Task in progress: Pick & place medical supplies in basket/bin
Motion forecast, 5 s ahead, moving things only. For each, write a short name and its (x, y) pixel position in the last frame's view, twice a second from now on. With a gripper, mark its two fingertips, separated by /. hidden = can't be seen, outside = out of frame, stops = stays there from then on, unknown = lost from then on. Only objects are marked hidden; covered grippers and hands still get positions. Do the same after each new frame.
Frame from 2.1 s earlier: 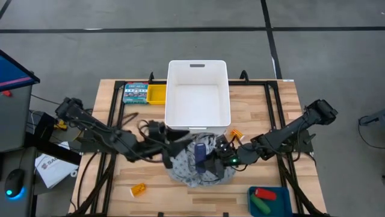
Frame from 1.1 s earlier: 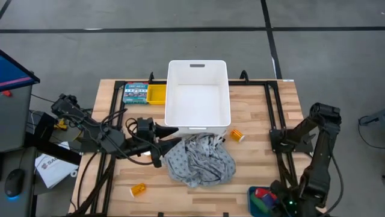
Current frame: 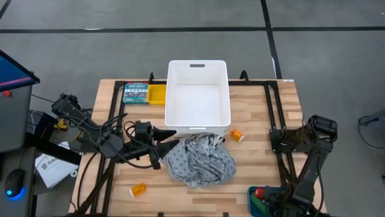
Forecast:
robot's left gripper: (177, 132)/(179, 140) (173, 127)/(177, 136) (163, 115)/(168, 125) (156, 97)/(161, 109) (155, 100)/(159, 113) (158, 90)/(163, 102) (164, 83)/(169, 94) (173, 81)/(178, 90) (172, 78)/(177, 86) (171, 76)/(177, 83) (171, 74)/(176, 80)
robot's right gripper: (275, 212)/(279, 203) (260, 188)/(266, 180) (246, 161)/(254, 156) (235, 145)/(242, 139) (235, 146)/(242, 140) (243, 139)/(250, 133) (242, 139)/(249, 132) (240, 145)/(249, 135) (236, 136)/(246, 125) (235, 135)/(246, 125) (234, 142)/(244, 131)

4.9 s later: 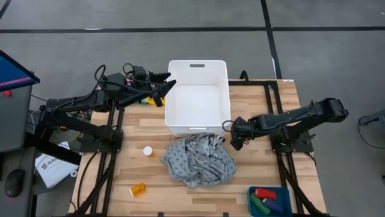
robot's left gripper: (171, 74)/(176, 81) (174, 76)/(179, 82) (181, 81)/(186, 86) (184, 84)/(188, 89) (184, 84)/(188, 89) (184, 83)/(187, 89) (184, 84)/(188, 90) (185, 85)/(188, 91) (184, 84)/(188, 90) (185, 84)/(188, 91) (185, 87)/(188, 95)
robot's right gripper: (234, 140)/(243, 130) (233, 140)/(242, 128) (232, 139)/(241, 129) (232, 140)/(241, 130) (232, 142)/(240, 133) (233, 141)/(240, 133) (231, 143)/(238, 135) stops

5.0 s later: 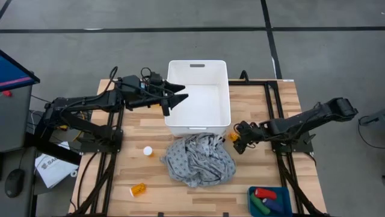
orange pill bottle with white cap: (236, 137) (244, 138) (244, 141) (239, 144) (232, 144) (228, 141) stops
robot's left gripper: (185, 87)/(188, 95) (185, 97)/(186, 108) (195, 113)/(191, 125) (214, 125)/(205, 136) (223, 132)/(214, 144) (225, 134)/(216, 147) (225, 134)/(216, 146) (224, 135)/(219, 142) stops
robot's right gripper: (233, 142)/(237, 137) (242, 144)/(245, 141) (242, 145)/(245, 146) (238, 148)/(240, 152) (231, 146)/(233, 152) (225, 142)/(227, 149) (224, 139)/(226, 146) stops

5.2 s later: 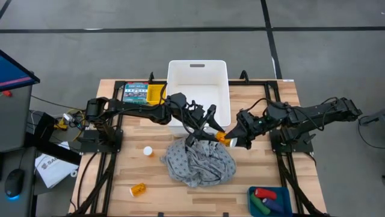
orange pill bottle with white cap: (226, 140) (225, 140) (224, 140) (220, 140) (208, 134) (189, 115) (170, 93) (157, 79) (152, 83) (153, 88) (156, 91)
robot's left gripper: (223, 134)/(219, 142) (223, 134)/(219, 141) (222, 133)/(217, 141) (218, 134)/(213, 141) (207, 132)/(202, 140) (186, 114)/(184, 122) (166, 90)/(168, 97) (152, 79)/(157, 83) (146, 84)/(151, 86) (148, 91)/(154, 91) (152, 93)/(157, 93)
robot's right gripper: (224, 138)/(225, 144) (224, 136)/(225, 143) (225, 136)/(225, 143) (224, 131)/(223, 137) (225, 120)/(224, 125) (224, 116)/(223, 122) (224, 114)/(223, 119) (224, 114)/(223, 119) (224, 114)/(223, 119) (224, 113)/(222, 117) (224, 109)/(222, 113)

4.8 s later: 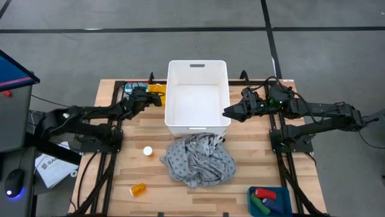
robot's left gripper: (152, 92)/(157, 93) (151, 94)/(156, 94) (151, 94)/(157, 94) (153, 91)/(159, 92) (154, 100)/(159, 104) (151, 116)/(153, 126) (150, 134)/(148, 146) (148, 139)/(149, 152) (147, 143)/(148, 156) stops
robot's right gripper: (224, 110)/(222, 114) (224, 109)/(222, 113) (224, 109)/(222, 113) (224, 108)/(222, 112) (224, 107)/(222, 111) (225, 106)/(222, 110) (225, 106)/(222, 109) (226, 105)/(222, 108) (229, 103)/(224, 106) stops

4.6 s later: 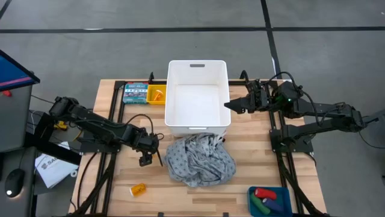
orange pill bottle with white cap: (149, 151) hidden hidden hidden hidden hidden hidden hidden hidden hidden (163, 93)
robot's left gripper: (148, 144)/(150, 157) (148, 146)/(150, 155) (148, 145)/(151, 153) (150, 141)/(153, 147) (149, 125)/(154, 131) (151, 106)/(157, 108) (155, 92)/(161, 93) (158, 89)/(164, 90) (158, 89)/(166, 90) (154, 83)/(161, 84) (147, 93)/(149, 97)

